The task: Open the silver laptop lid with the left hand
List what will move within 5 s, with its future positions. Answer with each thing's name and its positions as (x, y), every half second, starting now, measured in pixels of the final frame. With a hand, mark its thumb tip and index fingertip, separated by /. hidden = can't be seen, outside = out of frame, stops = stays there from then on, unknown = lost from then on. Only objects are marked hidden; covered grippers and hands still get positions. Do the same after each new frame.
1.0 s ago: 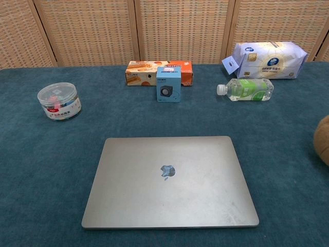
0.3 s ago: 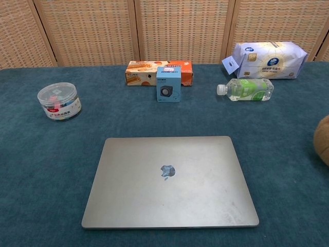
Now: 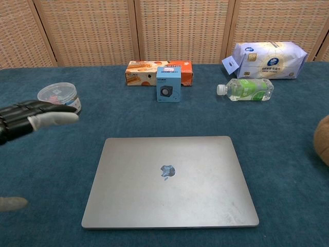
silver laptop: (170, 183) (170, 183) (170, 183) (170, 183) (170, 183) (170, 183) (174, 170) (176, 147) (173, 145) stops
left robot hand: (27, 203)/(78, 118) (96, 234)/(163, 165) (137, 240)/(209, 183) (154, 235)/(217, 181) (169, 238)/(232, 183) (173, 233)/(233, 178) (180, 200)/(234, 150) (187, 136)/(226, 82) (175, 130)/(210, 79) (175, 126)/(211, 75) (173, 122)/(210, 71)
right robot hand: outside outside outside outside outside outside outside outside outside (306, 141)/(268, 141) (286, 147)/(248, 151)

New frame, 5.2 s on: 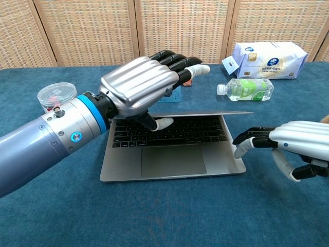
silver laptop: (171, 147) (171, 146) (171, 143) (170, 133) (170, 121) (169, 115) (169, 111) (169, 109) stops
left robot hand: (173, 120)/(209, 69) (172, 118)/(209, 66) (172, 111)/(210, 59) (171, 95)/(207, 42) (173, 70)/(206, 16) (173, 57)/(204, 6) (173, 47)/(202, 0) (168, 45)/(193, 0) (161, 45)/(182, 0) (154, 44)/(173, 0) (152, 33)/(166, 0)
right robot hand: (274, 151)/(236, 157) (261, 162)/(225, 165) (256, 164)/(223, 170) (255, 167)/(222, 172) (252, 169)/(220, 173) (252, 169)/(221, 174) (252, 169)/(222, 175) (251, 168)/(226, 177) (251, 167)/(225, 177) (252, 166)/(226, 176) (253, 152)/(224, 161)

